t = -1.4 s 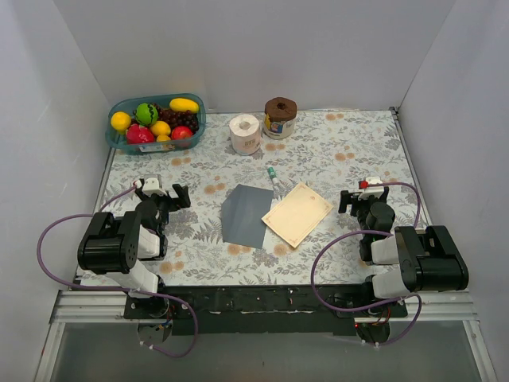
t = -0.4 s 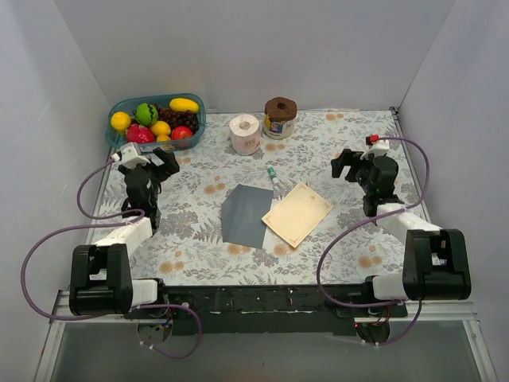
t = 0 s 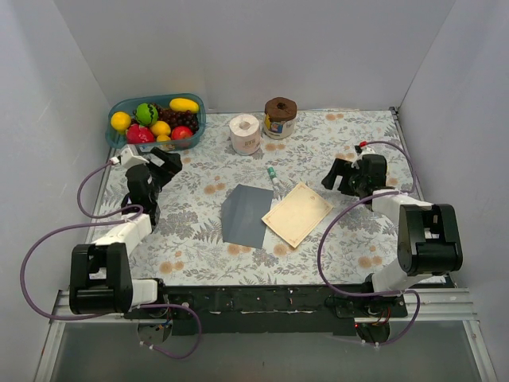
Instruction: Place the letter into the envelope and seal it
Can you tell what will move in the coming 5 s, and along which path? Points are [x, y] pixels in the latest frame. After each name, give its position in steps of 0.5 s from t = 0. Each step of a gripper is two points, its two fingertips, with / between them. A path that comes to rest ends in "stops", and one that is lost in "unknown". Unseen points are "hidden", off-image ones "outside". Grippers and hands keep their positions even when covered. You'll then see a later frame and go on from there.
robot's left gripper: [160, 169]/[178, 154] [216, 167]/[238, 162] [240, 196]/[263, 194] [252, 208]/[274, 209] [260, 215]/[277, 216] [267, 218]/[274, 218] [268, 221]/[274, 221] [270, 222]/[276, 223] [274, 223]/[276, 223] [275, 225]/[276, 225] [275, 224]/[282, 224]
robot's right gripper: [323, 181]/[344, 186] [319, 192]/[339, 199] [327, 195]/[348, 203] [326, 200]/[347, 208] [326, 200]/[347, 208] [326, 202]/[346, 210] [326, 202]/[346, 211] [322, 212]/[341, 220] [322, 212]/[340, 220] [321, 211]/[339, 219] [318, 225]/[334, 235]

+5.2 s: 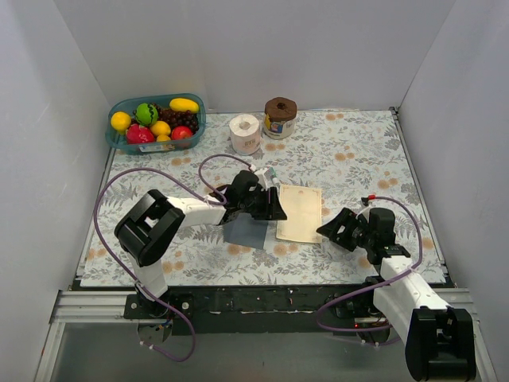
cream paper letter: [299, 214] [299, 214] [299, 213] [300, 214] [301, 217] [301, 220] [300, 220] [300, 219] [302, 218] [304, 222] [306, 224]
robot's left gripper: [278, 217]/[286, 218] [295, 184]/[300, 185] [288, 194]/[291, 194] [289, 195]/[291, 195] [289, 199]/[291, 199] [288, 202]/[290, 202] [288, 203]/[290, 203] [290, 207]/[291, 207] [291, 210]/[292, 210] [290, 220]/[291, 220] [291, 223]/[292, 223]
robot's right gripper: [317, 229]/[330, 237] [315, 230]/[327, 239] [314, 232]/[325, 240] [315, 236]/[322, 241] [317, 233]/[323, 238] [317, 236]/[321, 239] [313, 235]/[318, 239] [310, 233]/[315, 238] [311, 224]/[316, 228] [312, 215]/[316, 219] [312, 212]/[322, 219]

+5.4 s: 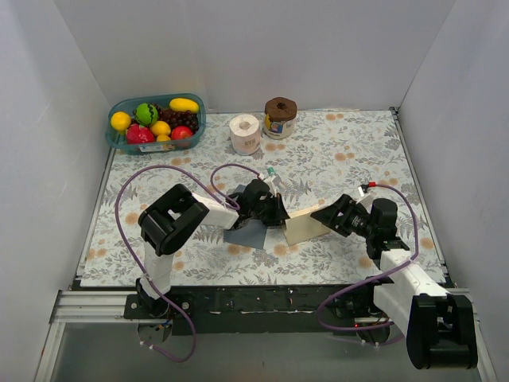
robot's left gripper: [291, 224]/[292, 224] [294, 224]/[295, 223] [295, 223]/[297, 223] [288, 216]/[300, 216] [265, 183]/[280, 184] [286, 202]/[288, 203] [289, 213]/[290, 213] [288, 216]/[289, 216] stops
robot's right gripper: [312, 213]/[323, 220] [311, 219]/[322, 227] [311, 223]/[322, 231] [310, 221]/[320, 229] [310, 221]/[320, 229] [310, 221]/[320, 229] [310, 221]/[320, 229] [311, 220]/[325, 229] [319, 220]/[336, 231] [318, 214]/[334, 225] [318, 214]/[331, 224]

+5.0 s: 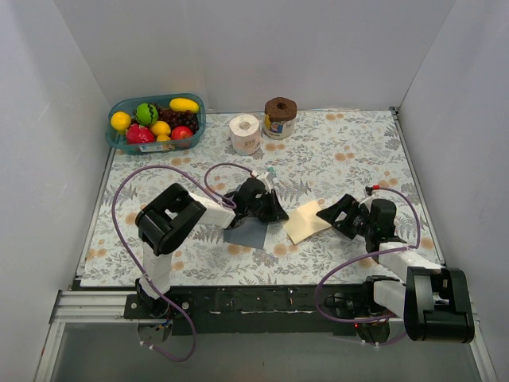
robot's left gripper: [287, 218]/[288, 218] [286, 219]/[287, 219] [286, 219]/[287, 219] [289, 221]/[290, 221] [291, 223]/[292, 223] [295, 222]/[296, 222] [297, 222]/[297, 221] [296, 222]/[297, 221] [296, 222]/[297, 222] [294, 224]/[295, 224] [296, 228]/[297, 227]
robot's right gripper: [318, 214]/[331, 224] [322, 217]/[336, 229] [319, 220]/[331, 232] [316, 218]/[326, 230] [314, 217]/[323, 228] [313, 218]/[322, 231] [315, 224]/[321, 232] [322, 229]/[326, 233] [323, 229]/[326, 233] [323, 226]/[327, 231] [323, 224]/[327, 229]

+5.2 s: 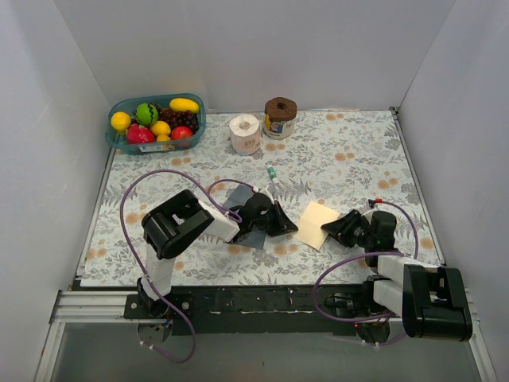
cream paper letter: [316, 224] [316, 221] [317, 219] [319, 219] [319, 219] [321, 214] [318, 197] [282, 173] [245, 162] [233, 177] [244, 192]
grey-blue envelope: [246, 216] [246, 216] [246, 216] [247, 215] [246, 217] [242, 232] [241, 232] [241, 232] [241, 232] [241, 235] [239, 240]
robot's left gripper: [296, 229]/[297, 229] [295, 227]/[308, 221] [282, 209]/[302, 204] [260, 216]/[286, 210] [262, 218]/[285, 215] [251, 237]/[273, 238] [252, 234]/[272, 234] [253, 248]/[271, 250] [259, 256]/[276, 259] [253, 260]/[271, 262] [248, 261]/[267, 261]
robot's right gripper: [323, 225]/[326, 228] [324, 226]/[324, 226] [326, 219]/[326, 219] [328, 220]/[328, 220] [328, 219]/[328, 219] [330, 217]/[330, 217] [328, 198]/[328, 198] [288, 169]/[288, 169] [250, 155]/[250, 155] [235, 173]/[235, 173] [248, 189]/[248, 189]

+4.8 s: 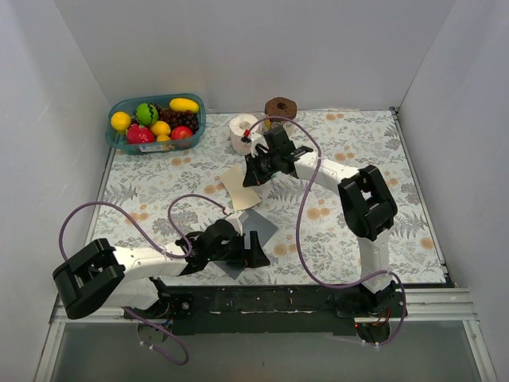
cream paper letter: [240, 188] [251, 199] [262, 211] [274, 211] [278, 176] [253, 163] [243, 169] [250, 179] [258, 189] [266, 199] [278, 209]
grey-blue envelope: [240, 240] [237, 238] [228, 231] [230, 225] [234, 225] [235, 225] [235, 224] [240, 225] [245, 226] [250, 226] [256, 228]
robot's left gripper: [251, 261]/[269, 262] [244, 258]/[264, 258] [237, 251]/[261, 251] [236, 228]/[261, 231] [242, 221]/[263, 222] [233, 255]/[252, 250] [225, 265]/[245, 255] [223, 263]/[243, 251] [221, 253]/[241, 241] [226, 240]/[248, 231] [228, 225]/[251, 219]
robot's right gripper: [243, 185]/[243, 185] [256, 193]/[256, 193] [267, 206]/[267, 206] [280, 207]/[280, 207] [281, 169]/[281, 169] [256, 162]/[256, 162] [248, 166]/[248, 166] [247, 172]/[247, 172] [258, 187]/[258, 187] [268, 197]/[268, 197] [283, 207]/[283, 207]

